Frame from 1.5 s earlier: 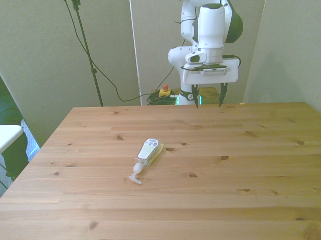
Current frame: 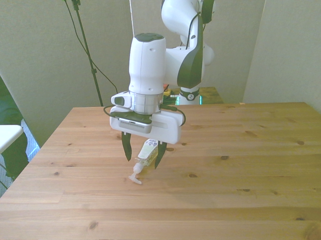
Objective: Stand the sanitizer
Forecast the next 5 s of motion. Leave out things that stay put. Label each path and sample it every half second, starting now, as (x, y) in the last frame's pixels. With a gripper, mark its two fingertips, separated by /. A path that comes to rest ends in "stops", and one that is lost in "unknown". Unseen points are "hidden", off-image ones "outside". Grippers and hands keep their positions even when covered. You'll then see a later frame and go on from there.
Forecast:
clear sanitizer pump bottle: (147, 157) (147, 157) (147, 157) (147, 157) (146, 157) (157, 156) (170, 156) (178, 159) (179, 158) stops
robot gripper: (129, 160)/(155, 169) (123, 172)/(148, 181) (122, 175)/(146, 184) (126, 175)/(142, 181) (131, 175)/(139, 179) (143, 159)/(151, 163) (159, 143)/(167, 147) (170, 142)/(178, 146) (169, 141)/(180, 147) (166, 143)/(184, 151) (171, 131)/(198, 139)

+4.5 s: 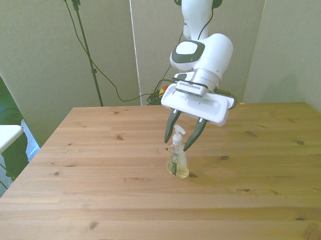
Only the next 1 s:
robot gripper: (166, 143)/(184, 151) (171, 131)/(198, 139) (169, 118)/(196, 121)

